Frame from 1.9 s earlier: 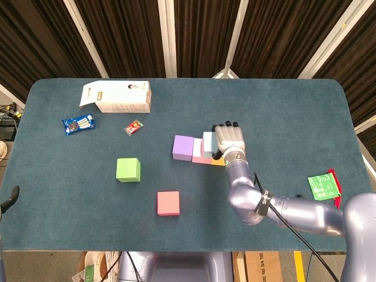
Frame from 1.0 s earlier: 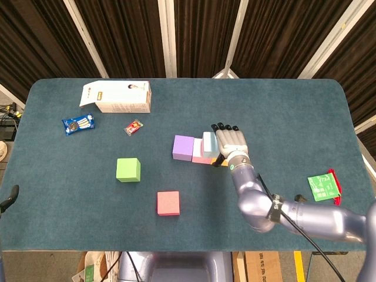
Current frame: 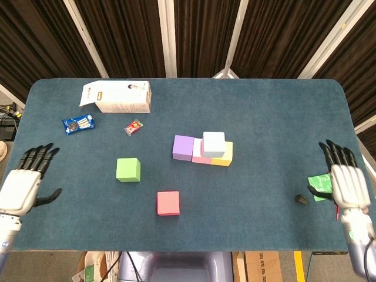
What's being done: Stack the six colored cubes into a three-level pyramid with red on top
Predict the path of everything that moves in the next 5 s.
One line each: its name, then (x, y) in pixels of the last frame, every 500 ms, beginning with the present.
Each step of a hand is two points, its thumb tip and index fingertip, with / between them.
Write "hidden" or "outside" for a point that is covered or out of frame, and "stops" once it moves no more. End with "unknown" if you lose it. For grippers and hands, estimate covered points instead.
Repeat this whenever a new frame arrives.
green cube: (129, 170) (129, 170) (129, 170) (129, 170) (129, 170) (129, 170) (129, 168) (130, 156) (144, 141) (165, 135) (174, 137)
left robot hand: (60, 190)/(58, 149) (90, 191)/(97, 151) (111, 188)/(120, 150) (120, 183)/(127, 149) (122, 182)/(129, 151) (124, 181)/(130, 154) (124, 177)/(131, 153) (124, 166)/(131, 141) (138, 151)/(143, 124) (160, 144)/(166, 117) (169, 146)/(176, 119)
right robot hand: (308, 187)/(320, 143) (313, 210)/(324, 169) (312, 211)/(322, 170) (312, 209)/(322, 168) (311, 209)/(319, 168) (311, 211)/(318, 170) (313, 211)/(322, 170) (316, 210)/(326, 168) (318, 208)/(327, 167) (319, 207)/(328, 166) (319, 206)/(330, 165)

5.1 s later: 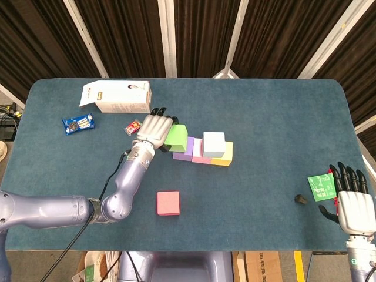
green cube: (175, 138) (180, 140) (186, 141) (190, 142) stops
left robot hand: (170, 146)/(177, 119) (175, 148)/(182, 121) (181, 150)/(188, 123) (186, 151)/(194, 124) (188, 150)/(196, 122) (187, 151)/(196, 123) (189, 151)/(197, 123) stops
right robot hand: (320, 206)/(330, 165) (321, 207)/(332, 166) (323, 206)/(334, 166) (324, 206)/(336, 166) stops

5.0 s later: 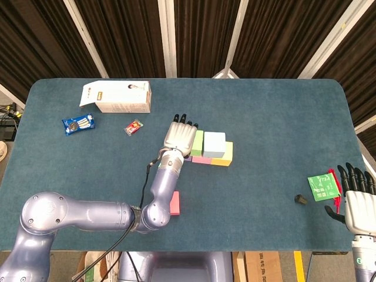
left robot hand: (190, 153)/(197, 125) (191, 155)/(199, 124) (192, 149)/(201, 113) (159, 147)/(169, 109) (128, 161)/(138, 127) (142, 170)/(154, 139) (155, 173)/(167, 142) (162, 174)/(174, 142) (166, 175)/(177, 143) (168, 175)/(180, 144) (169, 176)/(182, 145)
right robot hand: (325, 206)/(338, 166) (326, 206)/(339, 166) (326, 207)/(338, 166) (317, 210)/(326, 169) (311, 212)/(319, 171) (313, 211)/(321, 171) (314, 211)/(323, 170) (315, 210)/(324, 170) (315, 210)/(325, 170) stops

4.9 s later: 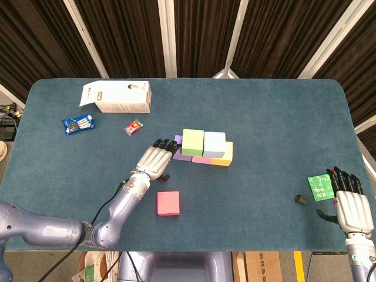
left robot hand: (169, 176)/(182, 145) (170, 176)/(182, 144) (167, 172)/(179, 140) (170, 167)/(181, 135) (171, 167)/(182, 135) (173, 168)/(184, 135) (171, 165)/(182, 134) (159, 158)/(168, 124) (105, 161)/(105, 121) (56, 185)/(48, 145) (45, 194)/(33, 156)
right robot hand: (317, 210)/(327, 169) (317, 210)/(327, 169) (317, 210)/(328, 169) (318, 210)/(328, 169) (318, 210)/(329, 169) (318, 210)/(329, 169) (319, 210)/(330, 169) (317, 211)/(327, 170) (295, 221)/(298, 178) (265, 229)/(260, 184) (234, 229)/(226, 186)

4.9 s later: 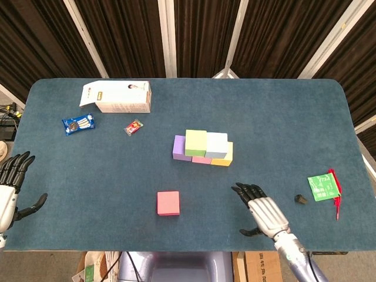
red cube: (168, 203) (168, 203) (168, 203) (168, 203) (168, 203) (168, 203) (168, 203) (170, 201) (189, 201) (218, 199) (250, 171)
left robot hand: (46, 194)/(34, 157) (43, 190)/(29, 153) (39, 187)/(23, 150) (35, 184)/(17, 148) (32, 183)/(12, 146) (29, 181)/(6, 145) (27, 180)/(2, 144) (27, 179)/(1, 143) (29, 179)/(4, 144) (30, 180)/(6, 145) (33, 182)/(13, 146)
right robot hand: (240, 231)/(231, 187) (211, 223)/(203, 180) (194, 219)/(186, 177) (185, 222)/(177, 182) (176, 221)/(169, 186) (171, 220)/(164, 189) (170, 215)/(166, 188) (171, 213)/(168, 187) (190, 213)/(188, 186) (218, 211)/(217, 184) (248, 185)/(251, 155)

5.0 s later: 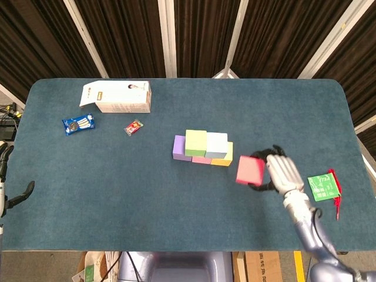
red cube: (250, 171) (240, 139) (202, 129) (193, 125) (196, 127) (202, 129) (207, 131) (210, 132) (210, 134) stops
left robot hand: (33, 182)/(13, 146) (28, 179)/(7, 143) (20, 178)/(1, 142) (15, 176)/(0, 141) (15, 177)/(0, 141) (17, 178)/(0, 142) (19, 179)/(0, 142) stops
right robot hand: (248, 185)/(251, 155) (240, 152)/(241, 121) (202, 141)/(202, 111) (192, 136)/(195, 107) (196, 137)/(197, 109) (201, 140)/(202, 111) (206, 142)/(207, 113) (209, 142)/(210, 115) (209, 144)/(210, 117) stops

